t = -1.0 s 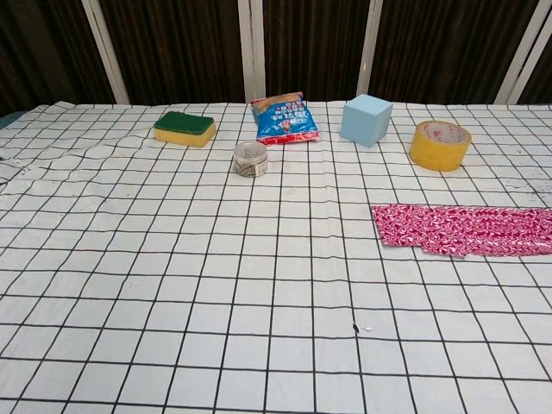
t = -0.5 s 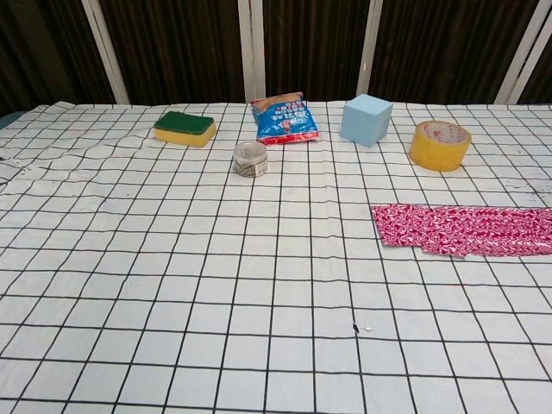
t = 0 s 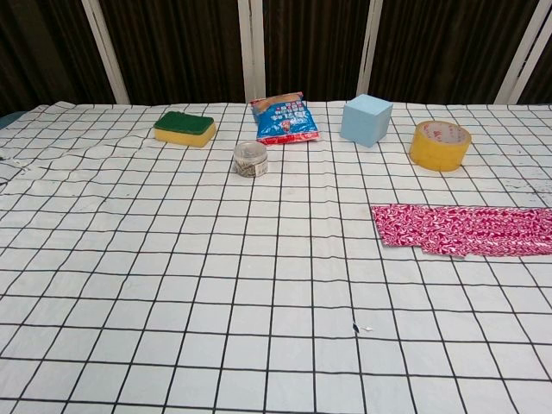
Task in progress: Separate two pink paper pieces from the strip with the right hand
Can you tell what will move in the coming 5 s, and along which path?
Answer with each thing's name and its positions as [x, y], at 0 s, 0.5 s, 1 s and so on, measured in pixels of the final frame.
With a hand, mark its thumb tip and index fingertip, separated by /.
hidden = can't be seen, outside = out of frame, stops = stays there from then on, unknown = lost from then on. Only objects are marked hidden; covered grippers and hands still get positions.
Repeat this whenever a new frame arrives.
pink patterned paper card: [396, 225] [396, 225] [396, 225] [396, 225] [396, 225] [395, 225] [393, 226] [377, 231] [344, 242] [339, 246] [336, 248]
right robot hand: outside outside [531, 223]/[479, 179] [483, 236]/[412, 201] [454, 238]/[389, 208] [448, 242]/[386, 214] [448, 254]/[385, 225] [431, 259]/[367, 230] [402, 268]/[337, 237] [425, 237]/[361, 208] [456, 232]/[394, 206]

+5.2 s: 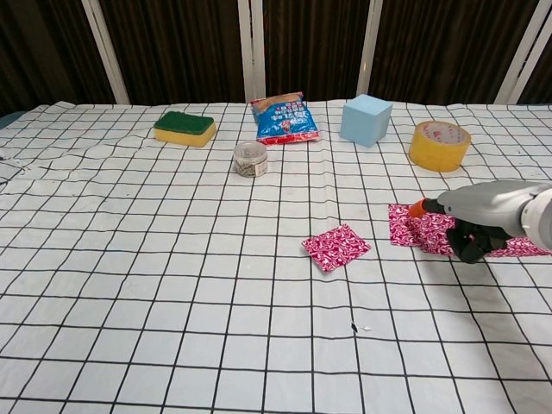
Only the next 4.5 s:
pink patterned paper card: [410, 225] [410, 227] [407, 238] [404, 255] [404, 262] [404, 263] [402, 260] [405, 283] [412, 297] [421, 303]
right robot hand: [470, 237]/[409, 213] [473, 248]/[409, 221] [477, 262]/[407, 233] [483, 282]/[405, 250] [505, 305]/[416, 271] [504, 299]/[414, 264] [488, 294]/[406, 261] [500, 319]/[408, 283] [514, 312]/[415, 272] [524, 281]/[423, 236]

